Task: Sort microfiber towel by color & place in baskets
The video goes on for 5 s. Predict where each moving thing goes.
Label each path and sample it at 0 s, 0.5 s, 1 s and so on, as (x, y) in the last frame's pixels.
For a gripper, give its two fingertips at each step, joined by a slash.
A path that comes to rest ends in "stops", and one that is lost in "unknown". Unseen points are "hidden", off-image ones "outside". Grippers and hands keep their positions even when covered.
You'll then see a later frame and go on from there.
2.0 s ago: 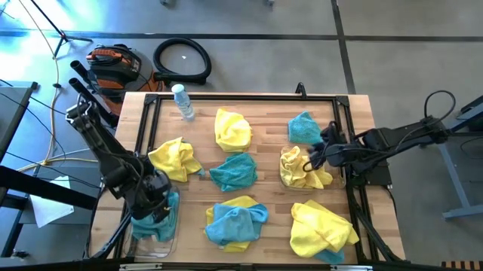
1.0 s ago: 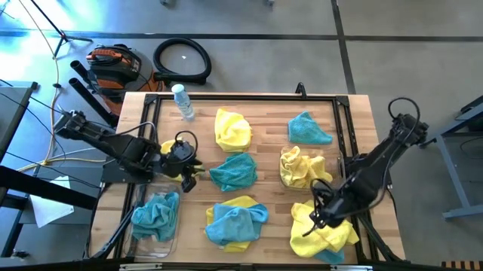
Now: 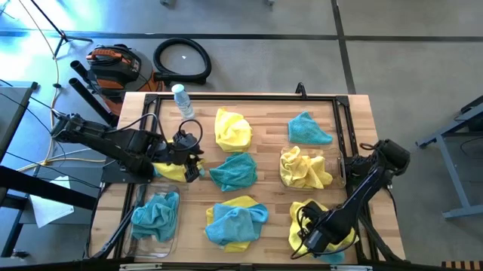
yellow microfiber towel: (318, 228) (315, 226) (293, 183) (305, 157) (309, 158) (308, 163) (308, 167) stops
robot's left gripper: (204, 153)/(206, 160) (204, 153)/(206, 159) (204, 153)/(206, 159) (204, 153)/(206, 159) (205, 152)/(208, 159) (207, 152)/(210, 158) (208, 152)/(211, 158) (208, 152)/(211, 158) (208, 152)/(211, 158) (208, 152)/(211, 158) (221, 162)/(223, 168)
robot's right gripper: (314, 227)/(318, 224) (321, 210)/(321, 210) (310, 158)/(310, 158) (322, 122)/(322, 122) (329, 133)/(329, 133) (336, 165)/(336, 165) (327, 174)/(327, 174) (324, 176)/(324, 176) (326, 176)/(328, 171) (321, 165)/(325, 160) (319, 161)/(322, 156)

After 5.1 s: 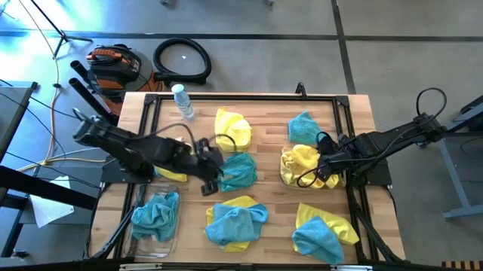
light blue microfiber towel: (236, 224) (236, 224) (236, 224) (236, 224) (217, 198) (180, 193) (148, 198) (147, 199) (152, 203) (155, 205) (156, 205)
robot's left gripper: (221, 166)/(222, 171) (220, 198)/(222, 203) (224, 222)/(227, 226) (225, 223)/(225, 223) (206, 196)/(206, 196) (167, 185)/(167, 185) (132, 183)/(132, 183) (132, 180)/(132, 180) (152, 209)/(152, 209) (162, 221)/(162, 221) (167, 209)/(167, 209)
robot's right gripper: (318, 160)/(322, 156) (320, 160)/(324, 155) (320, 159)/(324, 154) (320, 159)/(324, 154) (319, 155)/(323, 150) (318, 151)/(322, 147) (313, 147)/(319, 145) (309, 149)/(314, 147) (308, 151)/(313, 148) (308, 153)/(313, 149) (303, 155)/(307, 151)

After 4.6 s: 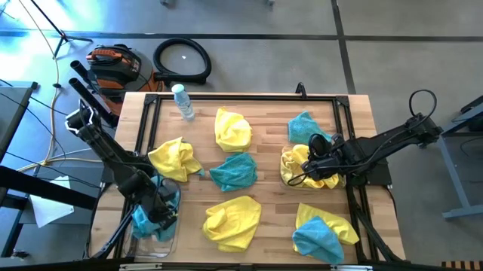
yellow microfiber towel: (232, 131) (232, 131) (232, 131) (232, 131) (232, 131) (232, 131) (233, 131) (233, 132) (234, 131) (236, 128) (249, 131)
robot's left gripper: (164, 218)/(164, 218) (169, 209)/(169, 209) (169, 207)/(171, 210) (167, 208)/(169, 213) (170, 203)/(171, 207) (176, 190)/(177, 194) (177, 187)/(178, 192) (178, 186)/(179, 190) (180, 183)/(181, 187) (179, 181)/(180, 185) (181, 177)/(182, 182)
robot's right gripper: (308, 153)/(313, 149) (301, 155)/(306, 151) (299, 154)/(304, 151) (299, 154)/(304, 151) (291, 156)/(296, 153) (253, 156)/(256, 150) (235, 137)/(238, 132) (235, 140)/(238, 135) (236, 143)/(238, 139) (238, 135)/(238, 134) (258, 130)/(258, 130)

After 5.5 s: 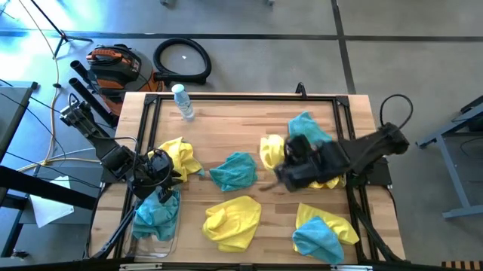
yellow microfiber towel: (278, 154) (296, 160) (303, 164) stops
robot's left gripper: (182, 176)/(183, 181) (183, 175)/(184, 180) (183, 173)/(185, 177) (183, 172)/(185, 176) (183, 172)/(185, 176) (190, 164)/(192, 168) (198, 155)/(201, 160) (234, 159)/(235, 166) (238, 173)/(238, 180) (237, 171)/(237, 171) (225, 163)/(225, 163)
robot's right gripper: (289, 157)/(289, 157) (316, 168)/(316, 168) (301, 164)/(301, 164) (301, 168)/(301, 167) (301, 168)/(305, 165) (308, 157)/(312, 154) (309, 154)/(313, 151) stops

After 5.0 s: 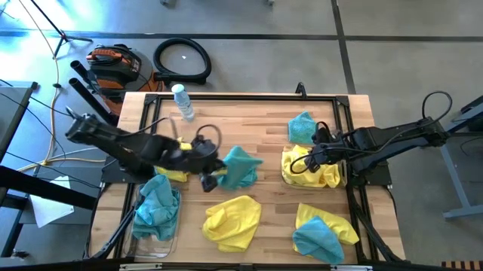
teal microfiber towel: (236, 166) (209, 202) (176, 217) (152, 223) (154, 233) (152, 236) stops
robot's left gripper: (224, 164)/(224, 164) (203, 200)/(203, 200) (155, 209)/(155, 209) (132, 224)/(132, 224) (150, 241)/(150, 241) (160, 243)/(160, 243) (160, 248)/(160, 248) (161, 246)/(161, 246) (161, 246)/(161, 246) (157, 244)/(158, 249) (153, 237)/(154, 242)

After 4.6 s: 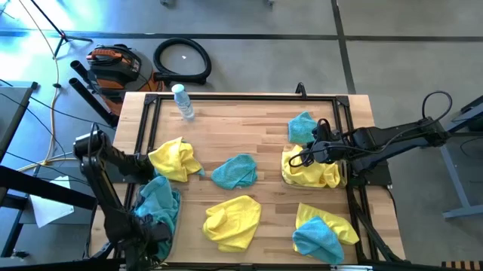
yellow microfiber towel: (233, 223) (233, 223) (233, 223) (233, 223) (233, 223) (232, 224) (236, 223) (246, 196) (263, 167) (290, 155) (320, 168)
robot's left gripper: (156, 243)/(157, 249) (158, 230)/(159, 235) (181, 200)/(182, 206) (188, 190)/(189, 196) (188, 188)/(189, 194) (183, 191)/(183, 196) (182, 191)/(183, 197) (183, 190)/(184, 195) (186, 186)/(187, 191) (189, 181)/(190, 186) (194, 175)/(196, 180)
robot's right gripper: (303, 147)/(307, 144) (302, 147)/(306, 144) (271, 165)/(273, 161) (257, 195)/(258, 190) (238, 216)/(238, 210) (235, 225)/(235, 219) (245, 222)/(245, 218) (256, 198)/(256, 198) (277, 162)/(277, 162) (315, 155)/(315, 155) (341, 170)/(341, 170)

